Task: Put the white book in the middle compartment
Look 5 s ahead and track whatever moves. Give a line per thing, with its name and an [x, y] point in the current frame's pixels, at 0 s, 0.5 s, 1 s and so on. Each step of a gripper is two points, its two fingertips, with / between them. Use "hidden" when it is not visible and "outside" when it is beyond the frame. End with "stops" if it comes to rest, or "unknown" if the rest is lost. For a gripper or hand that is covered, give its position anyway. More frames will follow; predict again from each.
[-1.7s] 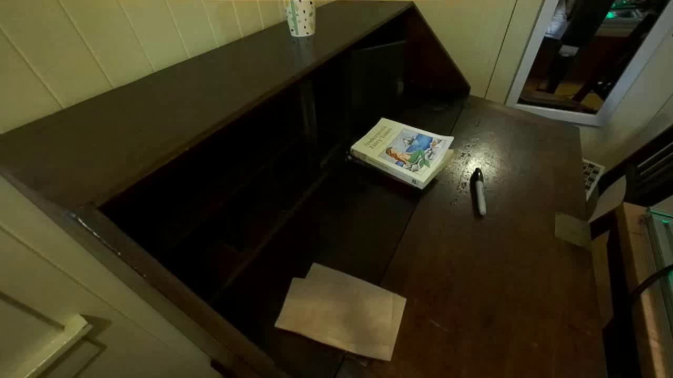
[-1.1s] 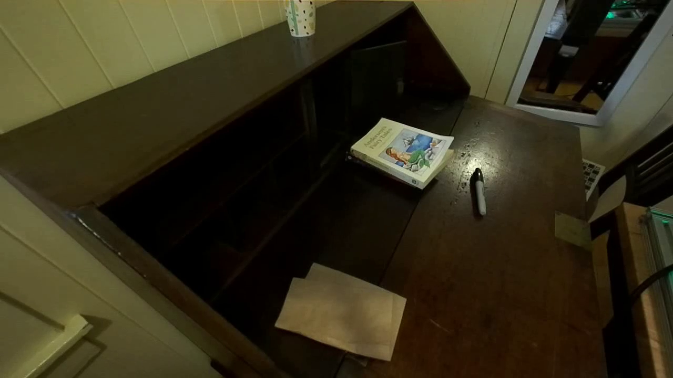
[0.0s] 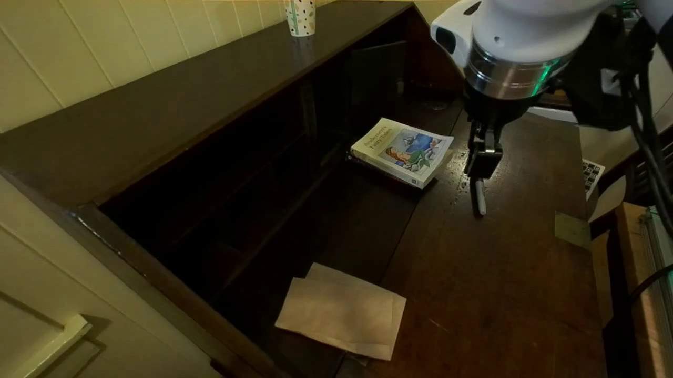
gripper: [476, 122]/[472, 170] [474, 124]/[470, 172] [469, 126]/[462, 173] [443, 133]/[430, 177] [435, 144]/[421, 185] [436, 152]/[422, 192] [430, 163]/[417, 202] [419, 164]/[405, 201] [418, 169]/[410, 192] [426, 159]/[413, 198] [428, 168]/[421, 191]

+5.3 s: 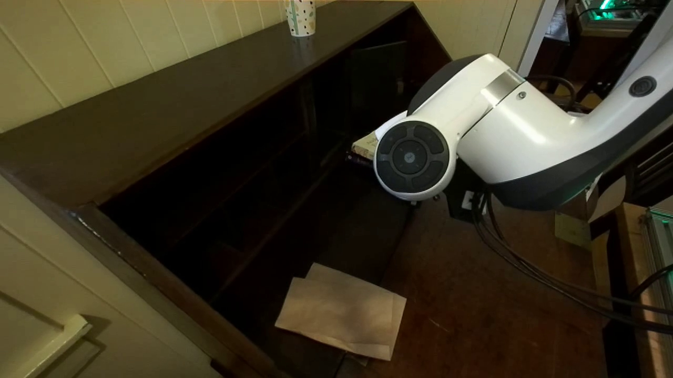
white paperback book: [399, 152] [396, 152] [397, 144] [391, 135] [380, 127] [370, 120] [364, 118] [357, 117] [347, 117] [328, 121] [312, 126]
gripper: [428, 167]/[424, 181] [428, 163]/[424, 175] [430, 147]/[424, 158] [435, 126]/[427, 137] [419, 113]/[410, 123] [400, 118]/[391, 128] [395, 116]/[387, 125] [389, 109]/[381, 117] [376, 111]/[369, 118] [352, 116]/[345, 123] [330, 120]/[323, 127]

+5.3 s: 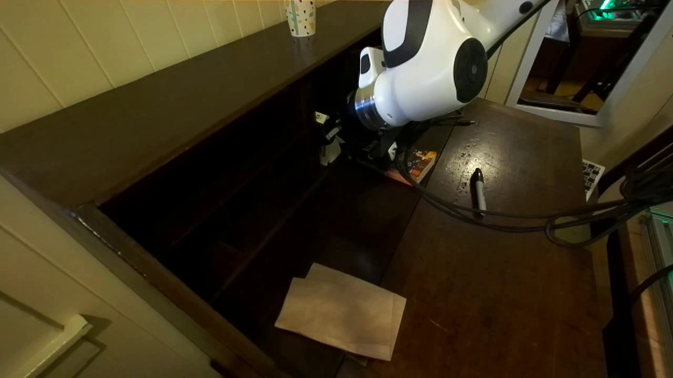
gripper: [325, 122]/[319, 129] [325, 122]/[318, 129] [327, 120]/[318, 129] [339, 109]/[319, 129] [342, 106]/[319, 128] [342, 109]/[318, 132] [341, 131]/[315, 158] [386, 148]/[361, 173] [432, 172]/[410, 201] [449, 160]/[427, 192] [469, 118]/[447, 154]

